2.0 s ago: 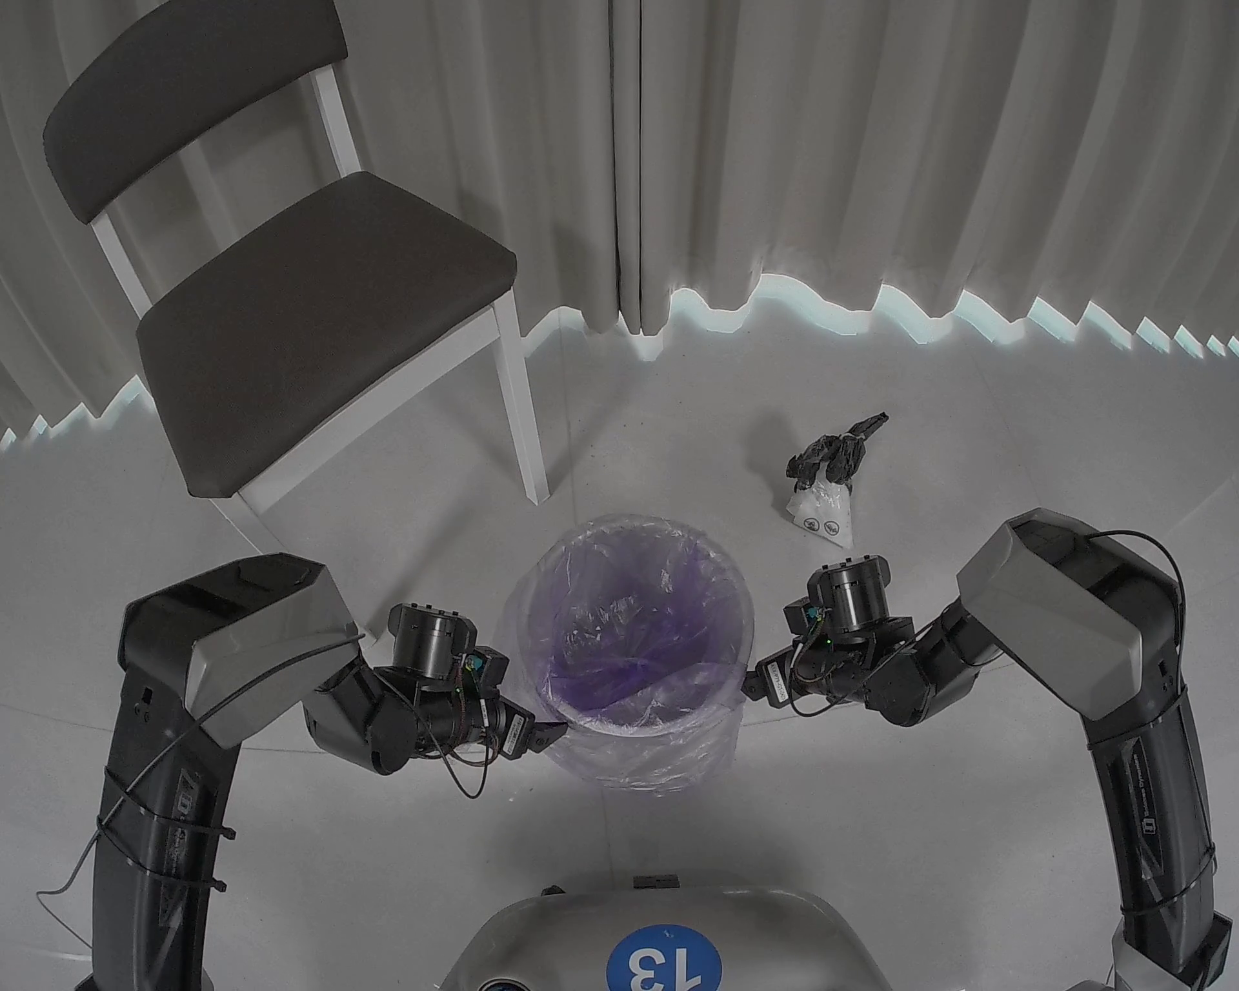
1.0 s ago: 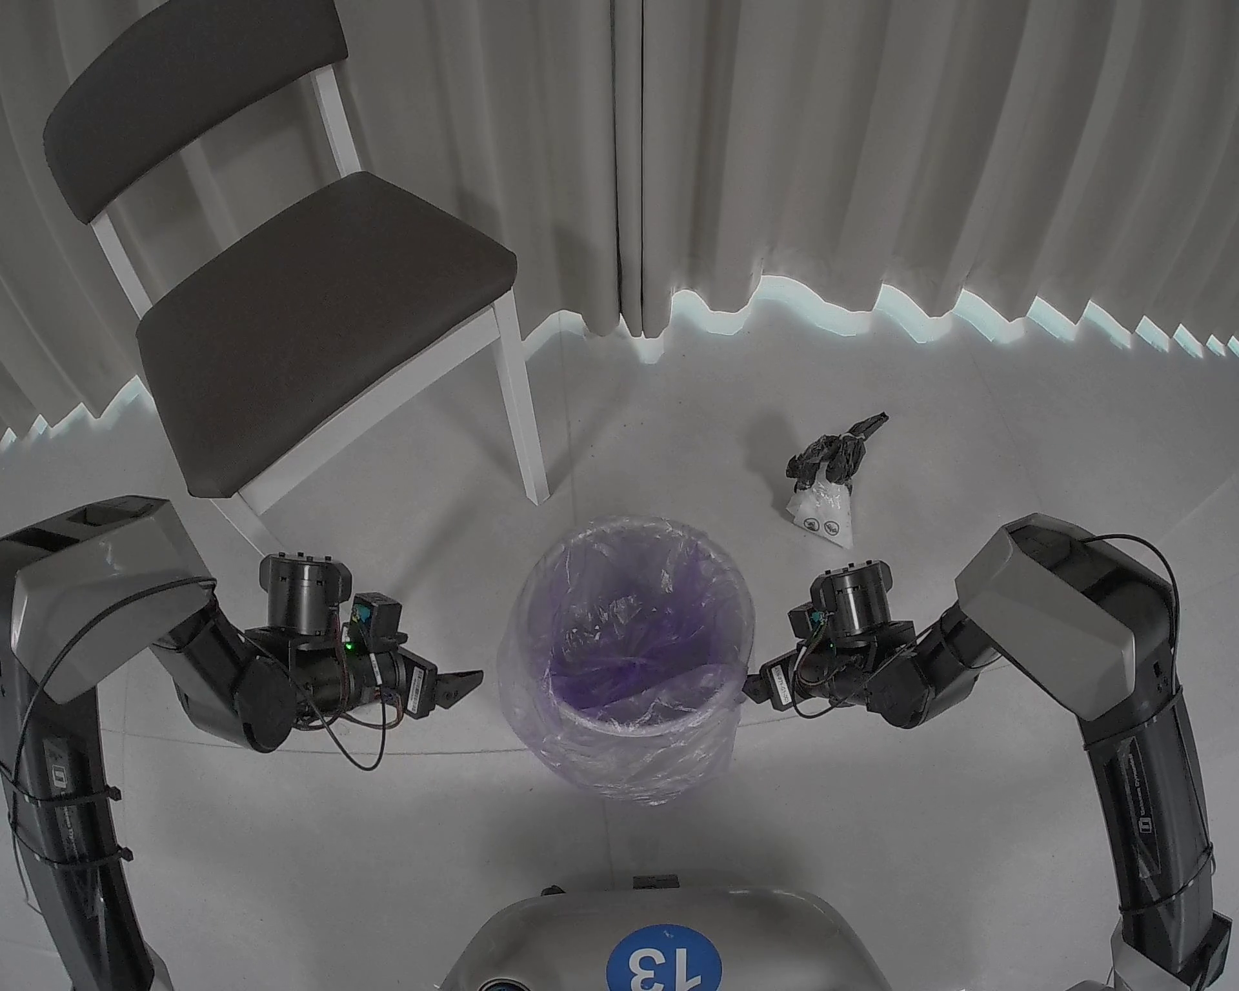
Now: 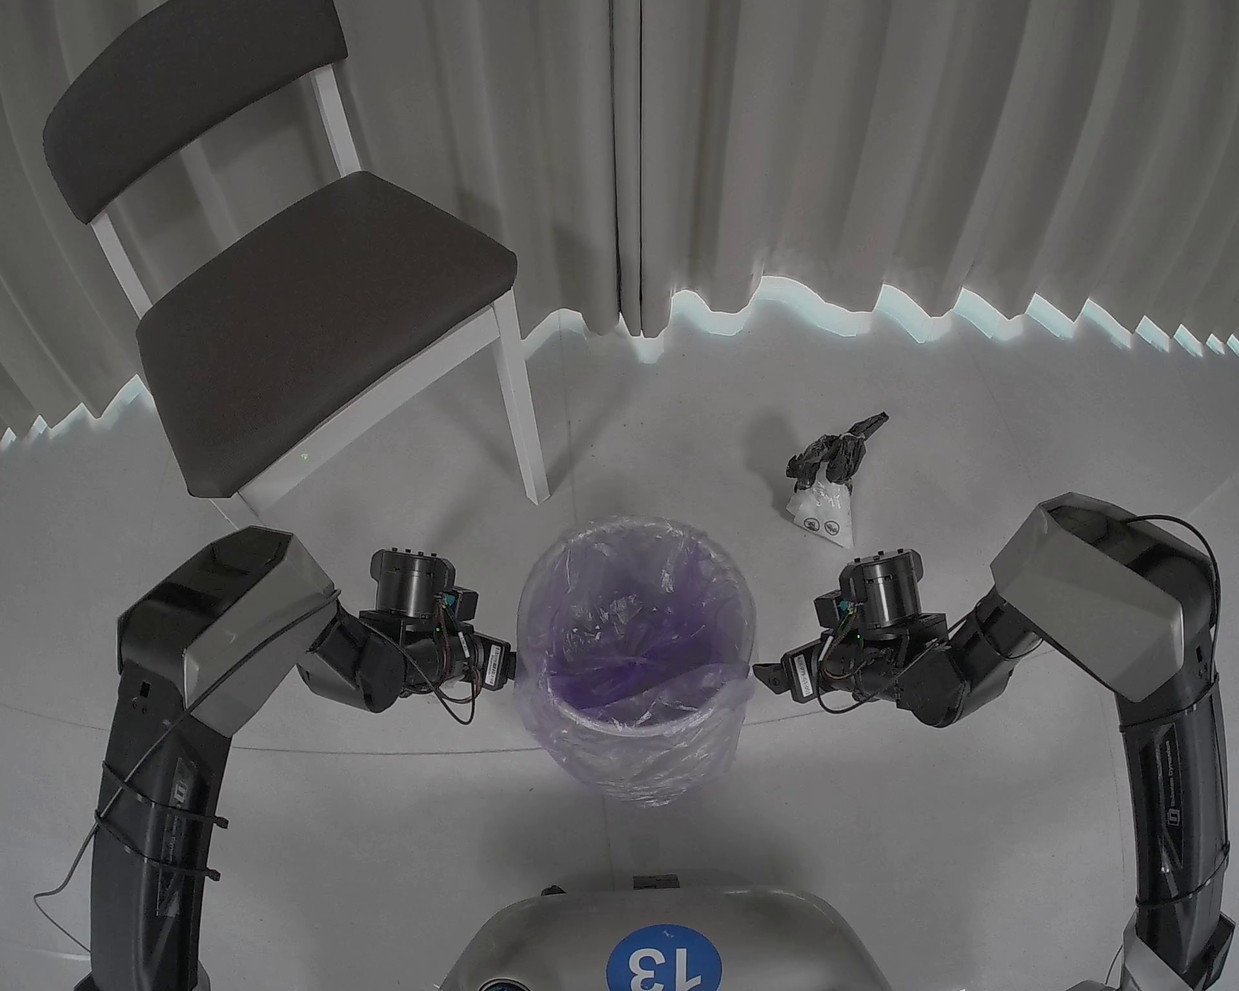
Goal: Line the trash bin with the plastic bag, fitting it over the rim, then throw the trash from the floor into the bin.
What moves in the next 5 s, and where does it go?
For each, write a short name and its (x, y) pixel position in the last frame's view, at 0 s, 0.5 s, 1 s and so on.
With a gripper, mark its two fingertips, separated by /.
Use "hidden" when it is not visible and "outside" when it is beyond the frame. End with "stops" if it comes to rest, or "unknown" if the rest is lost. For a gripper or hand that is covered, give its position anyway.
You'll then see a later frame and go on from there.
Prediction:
purple plastic bag: (635, 654) (643, 654) (645, 652) (645, 652) (645, 683) (647, 728) (647, 728) (647, 728) (647, 733) (648, 747) (648, 755)
round white trash bin: (637, 631) (645, 629) (647, 629) (647, 629) (648, 660) (648, 710) (648, 710) (648, 710) (648, 717) (650, 733) (650, 741)
crumpled black and white plastic trash: (827, 484) (827, 484) (827, 484) (827, 484) (831, 505) (838, 536) (838, 536) (838, 536) (840, 540) (843, 550) (844, 555)
robot's left gripper: (469, 636)/(538, 660) (439, 618)/(519, 646) (381, 539)/(482, 575) (343, 474)/(457, 525) (324, 463)/(442, 514) (308, 441)/(427, 490) (269, 401)/(387, 440) (277, 391)/(397, 438) (306, 364)/(432, 407) (313, 372)/(438, 417) (313, 373)/(439, 419)
robot's right gripper: (760, 671)/(831, 642) (804, 648)/(879, 628) (868, 610)/(951, 597) (941, 598)/(1024, 597) (951, 608)/(1031, 608) (927, 568)/(1007, 576) (876, 462)/(953, 479) (844, 465)/(907, 498) (847, 501)/(908, 532) (846, 508)/(904, 539) (844, 519)/(901, 550)

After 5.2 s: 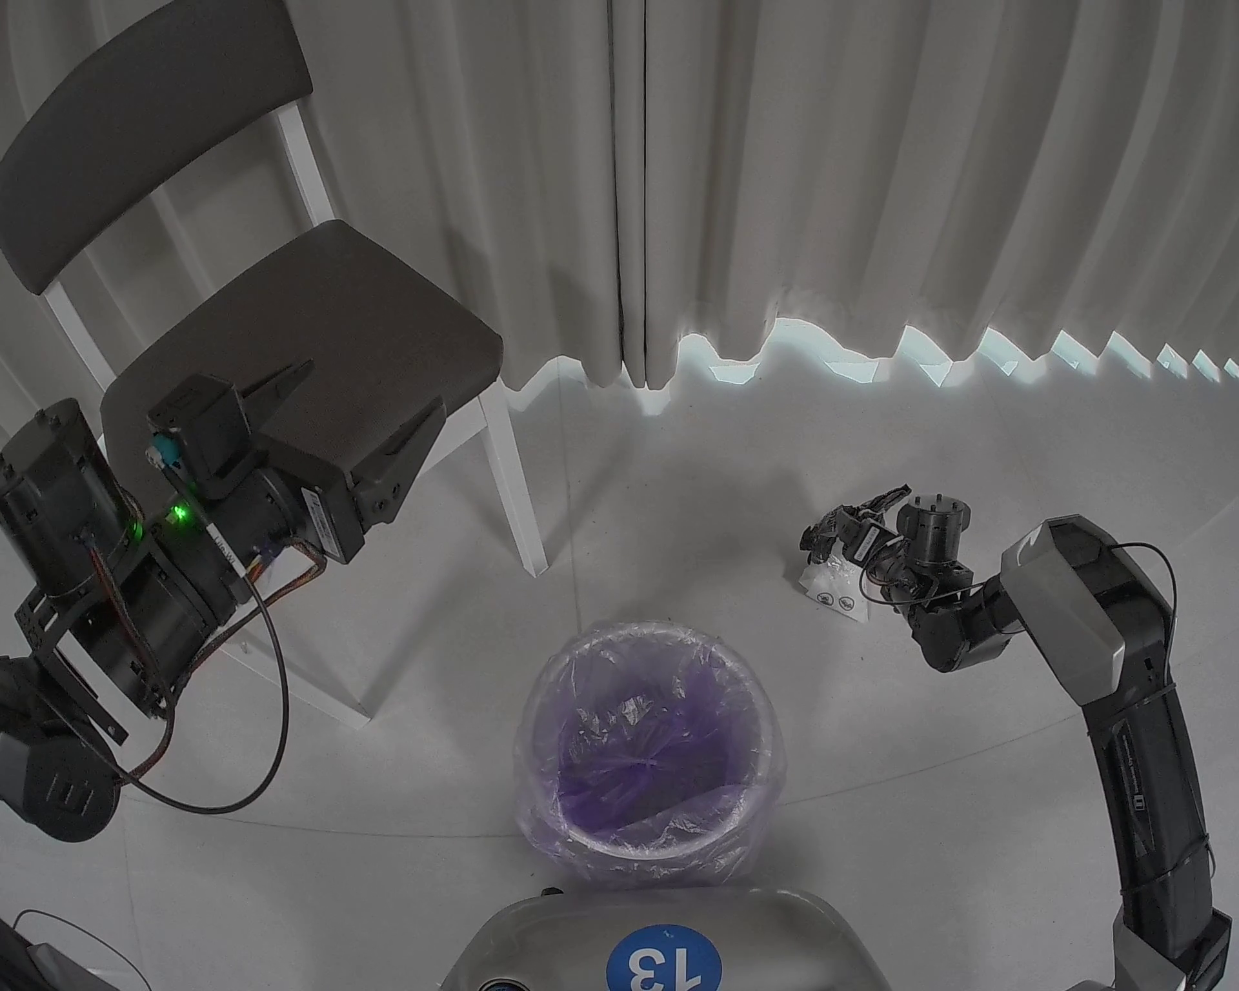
purple plastic bag: (648, 755) (648, 755) (648, 755) (648, 755) (648, 744) (648, 692) (645, 677) stops
round white trash bin: (650, 741) (650, 741) (650, 741) (650, 741) (650, 729) (649, 670) (647, 654) stops
crumpled black and white plastic trash: (844, 555) (844, 555) (852, 537) (852, 504) (799, 482) (756, 538) (660, 621) (635, 629) (614, 621) (616, 638) (624, 658)
robot's left gripper: (316, 371)/(442, 417) (318, 372)/(444, 419) (312, 376)/(438, 419) (301, 378)/(429, 421) (289, 384)/(418, 430) (285, 346)/(428, 372) (303, 375)/(460, 410) (318, 339)/(485, 402) (327, 342)/(493, 409) (341, 358)/(508, 430) (347, 369)/(511, 444)
robot's right gripper: (841, 524)/(897, 556) (861, 557)/(863, 559) (869, 552)/(872, 553) (885, 462)/(888, 464) (831, 428)/(835, 430) (780, 491)/(785, 492) (691, 605)/(696, 604) (652, 623)/(656, 622) (636, 611)/(641, 610) (631, 635)/(636, 635) (638, 654)/(642, 654)

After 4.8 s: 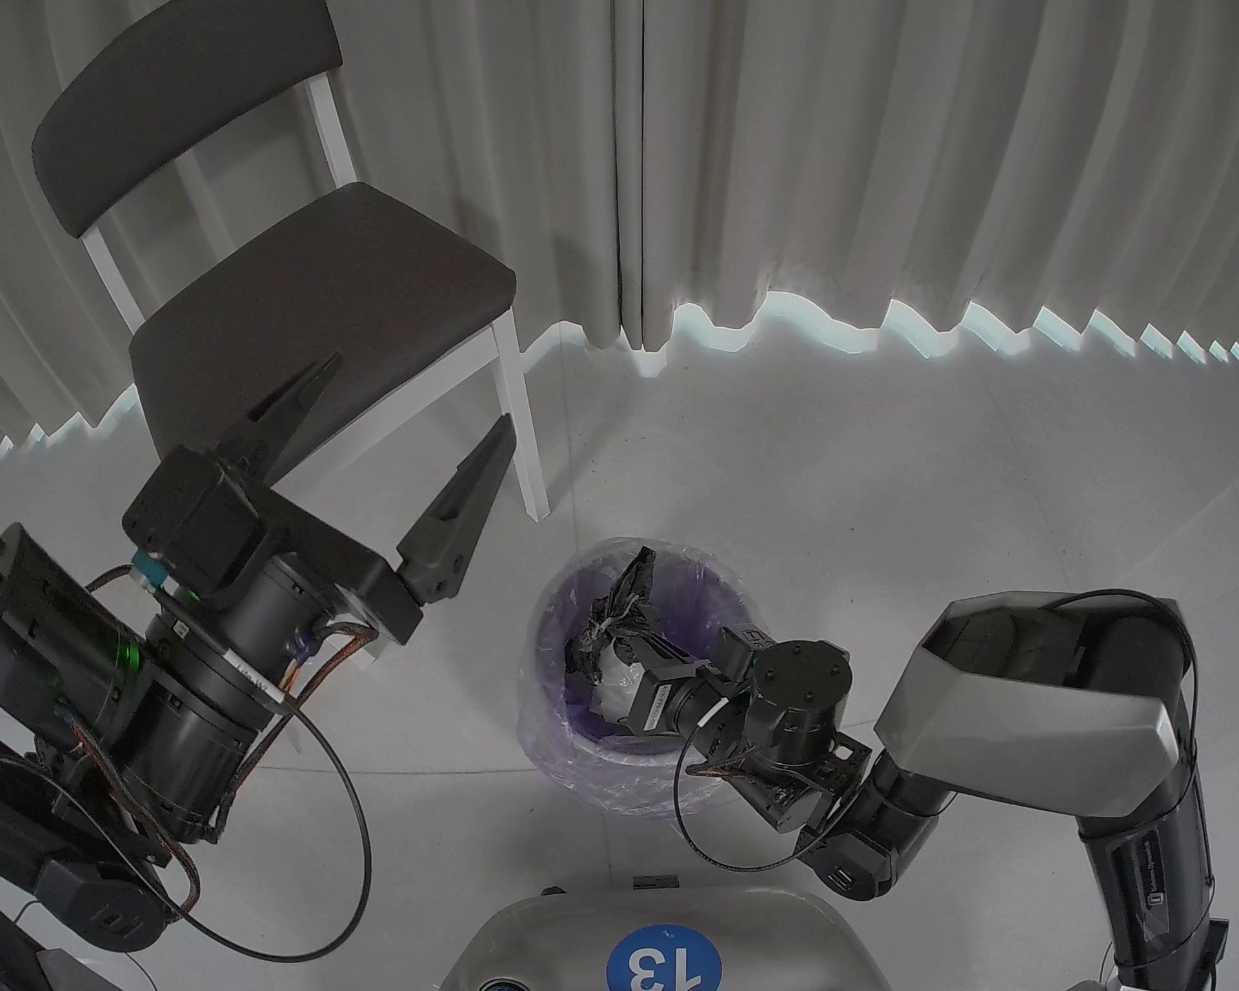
robot's left gripper: (345, 365)/(510, 439) (350, 376)/(514, 452) (357, 385)/(520, 463) (358, 386)/(520, 462) (367, 396)/(527, 473) (371, 402)/(531, 480) (371, 404)/(531, 484) (371, 404)/(531, 484) (370, 402)/(530, 482) (364, 401)/(523, 478) (358, 471)/(493, 533)
robot's right gripper: (636, 643)/(640, 643) (639, 671)/(643, 671) (638, 694)/(642, 693) (645, 690)/(649, 689) (630, 620)/(635, 619) (655, 621)/(659, 620) (648, 655)/(652, 655) (645, 667)/(649, 666) (611, 666)/(672, 653) (601, 629)/(696, 610) (670, 562)/(779, 543)

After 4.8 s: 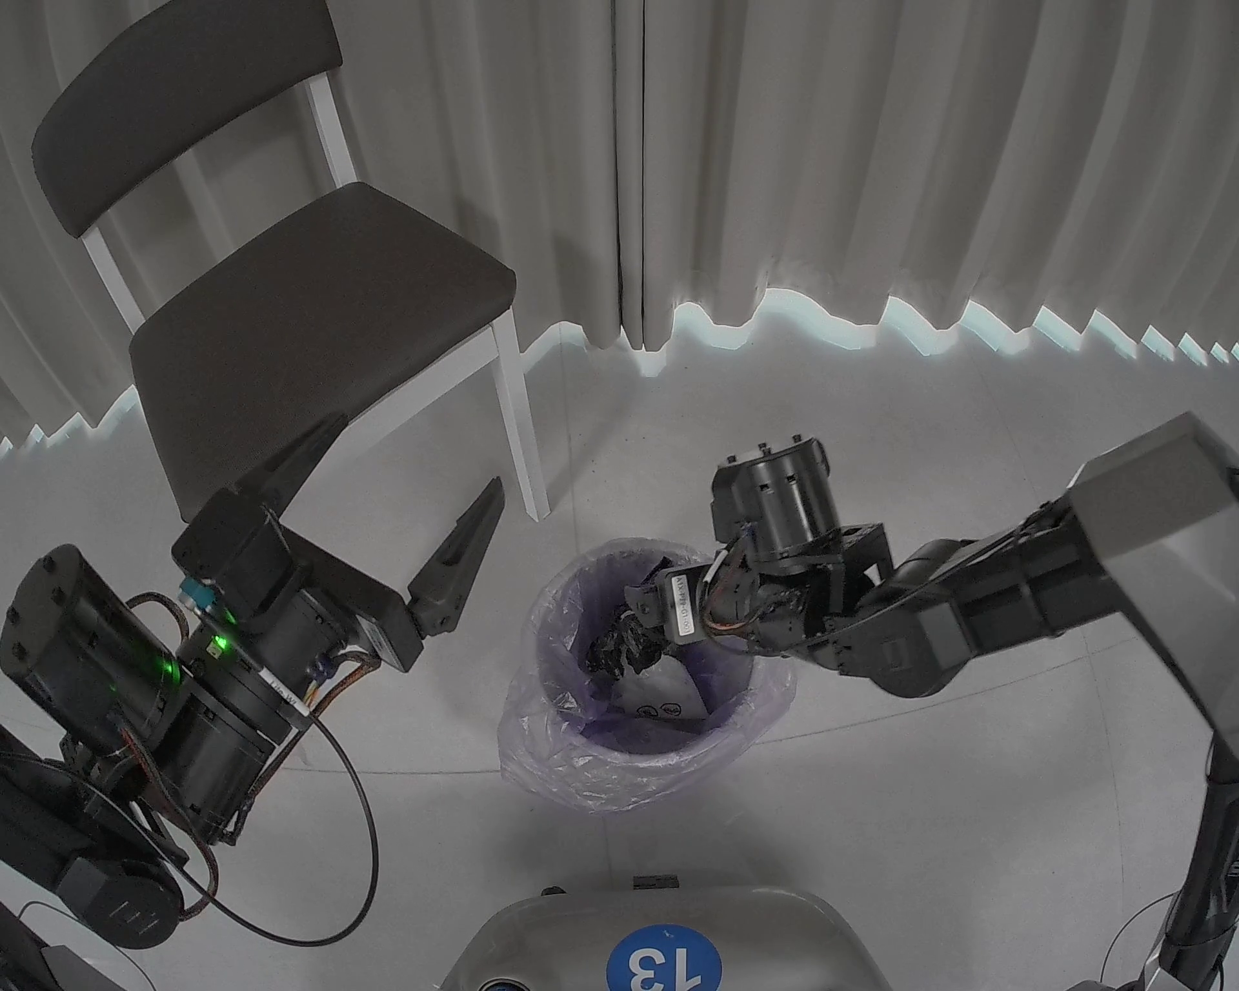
robot's left gripper: (349, 432)/(496, 503) (398, 531)/(511, 584) (404, 624)/(497, 677) (422, 699)/(502, 749) (467, 706)/(537, 749) (468, 654)/(537, 683) (488, 673)/(556, 705) (435, 671)/(509, 706) (345, 576)/(440, 628) (146, 520)/(237, 582) outside
robot's right gripper: (639, 591)/(743, 571) (768, 491)/(881, 483) (830, 478)/(939, 475) (836, 477)/(943, 475) (851, 471)/(955, 471) (851, 478)/(953, 478) (851, 487)/(953, 486) (859, 484)/(961, 484) (965, 471)/(1062, 476) outside outside

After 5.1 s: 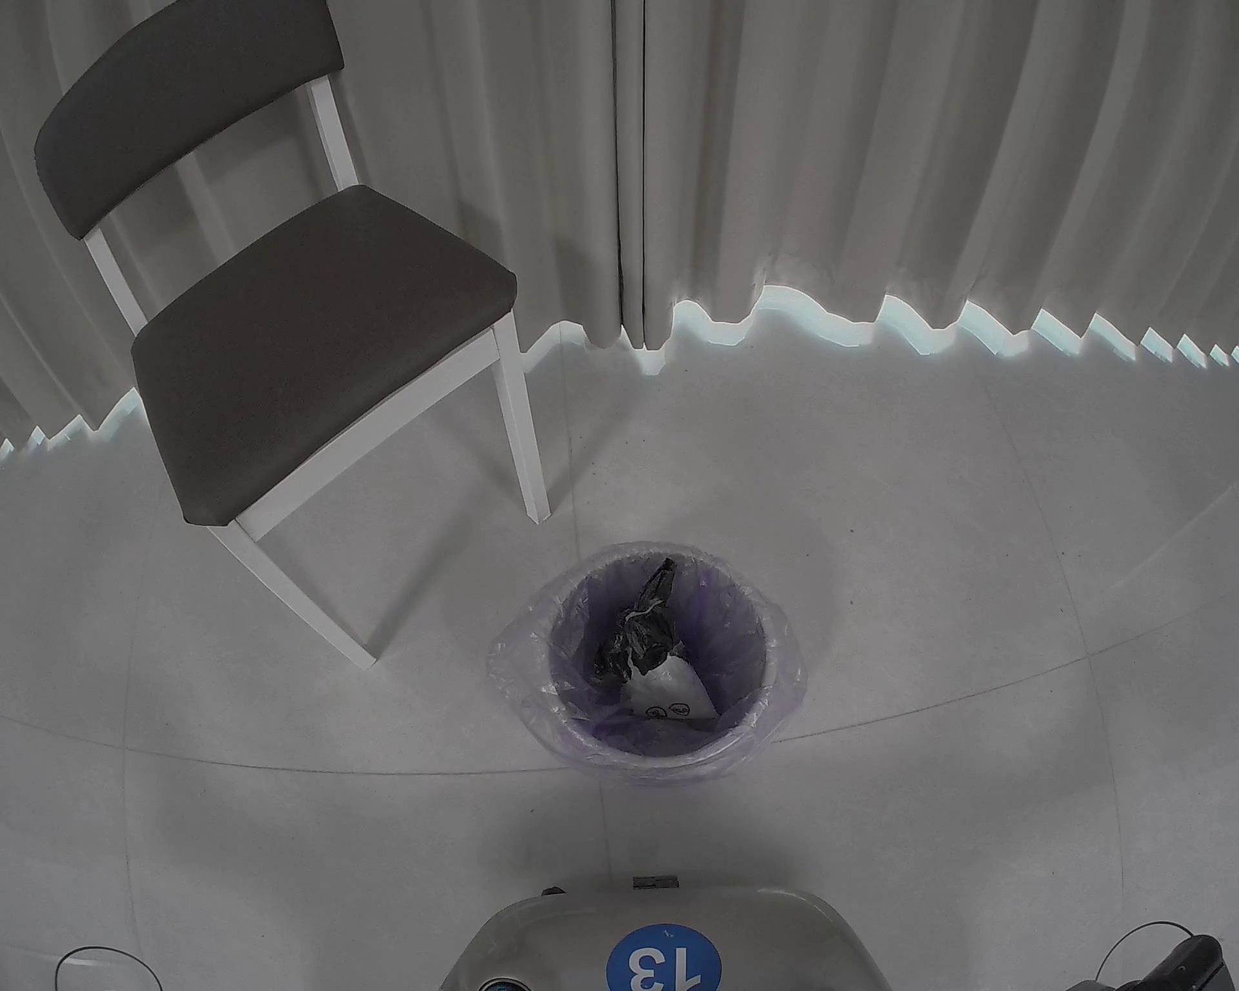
robot's left gripper: outside outside outside outside (43, 813)/(131, 865) (64, 831)/(153, 876) stops
robot's right gripper: outside outside outside outside outside (1187, 811)/outside (1157, 853)/(1216, 787) (1184, 815)/outside (1163, 839)/(1232, 778) (1169, 830)/(1235, 781) (1166, 833)/(1232, 788)

